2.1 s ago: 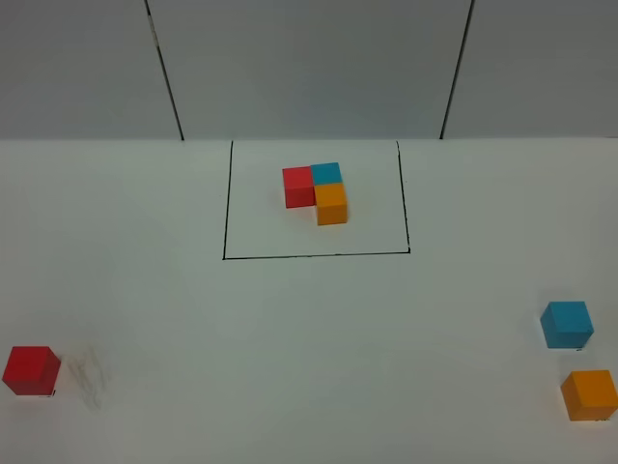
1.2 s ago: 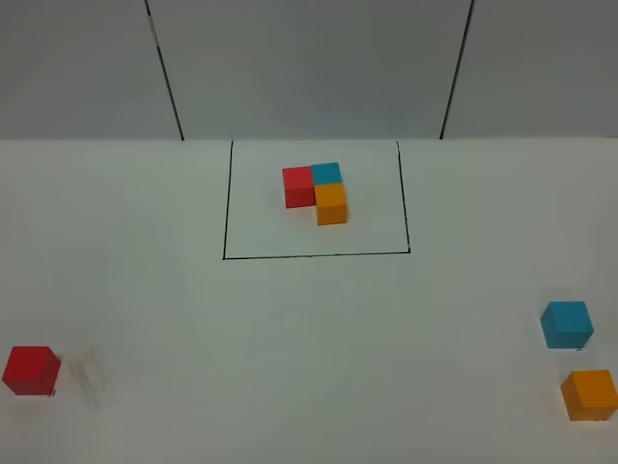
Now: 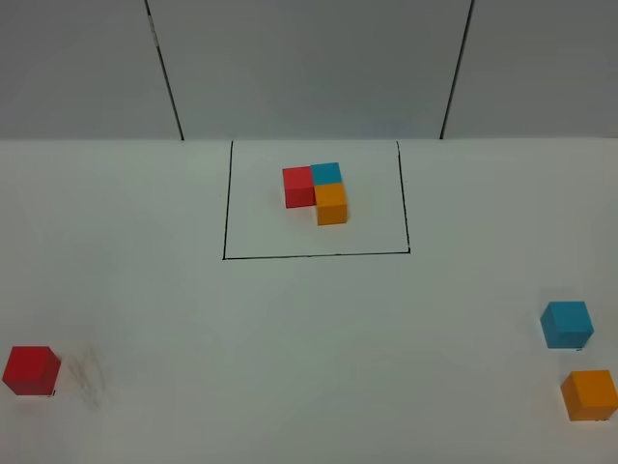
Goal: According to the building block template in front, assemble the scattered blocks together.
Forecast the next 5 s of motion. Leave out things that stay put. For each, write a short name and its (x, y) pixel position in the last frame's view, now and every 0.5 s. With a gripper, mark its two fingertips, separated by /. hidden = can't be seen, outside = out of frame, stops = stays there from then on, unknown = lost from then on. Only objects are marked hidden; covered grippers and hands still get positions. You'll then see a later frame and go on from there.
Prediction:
left gripper: outside outside outside outside outside outside outside outside (25, 354)/(0, 352) (34, 363)/(0, 361) (40, 356)/(0, 354)

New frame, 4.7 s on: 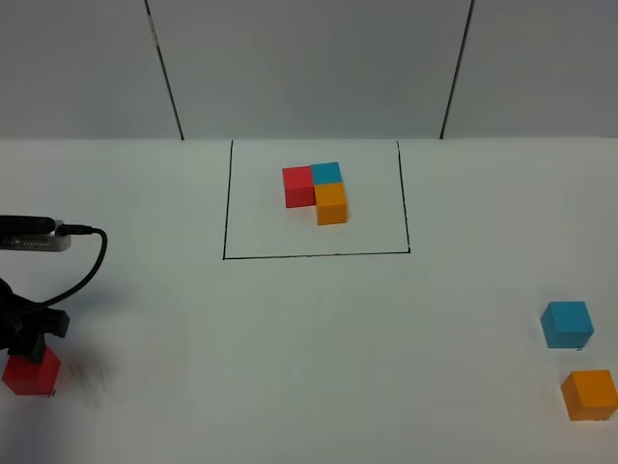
red cube: (31, 371) (31, 371) (31, 371) (31, 371) (31, 371) (31, 371) (32, 369) (27, 364) (27, 349) (29, 331) (29, 322)
left gripper: (37, 361)/(0, 359) (43, 353)/(0, 351) (44, 364)/(2, 361) (48, 375)/(3, 372) (60, 386)/(0, 385) (58, 383)/(6, 381) (56, 380)/(12, 378) (51, 376)/(7, 374) (48, 363)/(9, 353) (46, 346)/(14, 327) (41, 340)/(18, 312)

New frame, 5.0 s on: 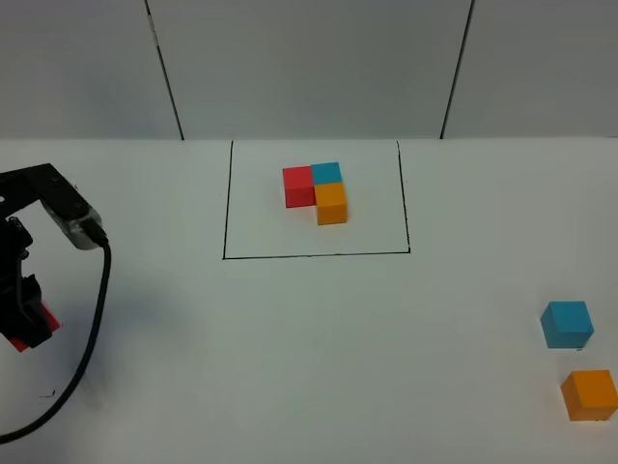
red cube: (29, 323) (103, 309) (169, 307) (216, 298) (255, 302) (259, 300) (265, 302) (277, 309) (289, 317) (292, 317) (294, 325)
left gripper: (41, 341)/(18, 312) (107, 333)/(100, 298) (168, 336)/(172, 295) (213, 327)/(218, 287) (254, 329)/(257, 290) (259, 326)/(261, 288) (265, 327)/(267, 290) (276, 334)/(278, 297) (288, 341)/(290, 305) (292, 340)/(293, 305) (293, 348)/(294, 312)

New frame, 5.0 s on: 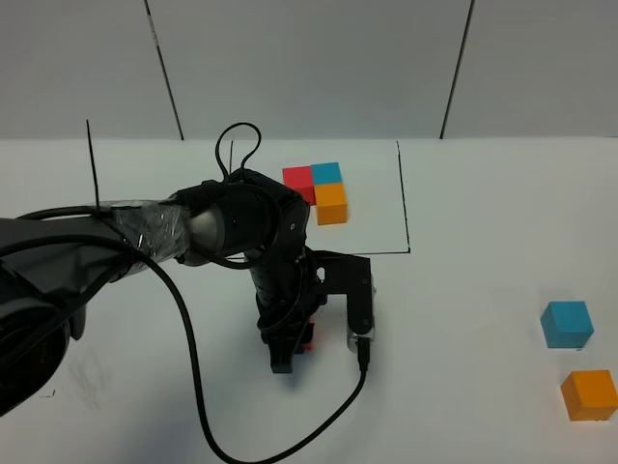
left gripper: (294, 349)/(295, 313) (294, 350)/(295, 313) (294, 352)/(295, 310) (294, 352)/(295, 300) (291, 329)/(284, 278) (284, 289)/(264, 247) (277, 249)/(243, 217) (202, 173)/(153, 146) outside outside outside

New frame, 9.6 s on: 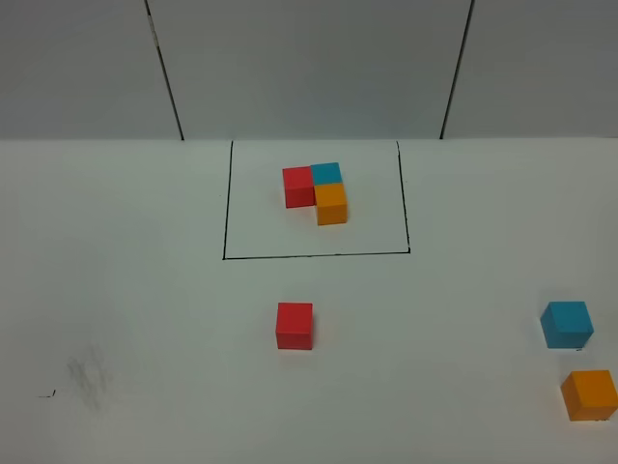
right gripper: outside outside outside outside outside outside (613, 391)/(616, 391) (612, 371)/(616, 371) (610, 349)/(616, 348) (597, 328)/(616, 324) (584, 306)/(616, 300)

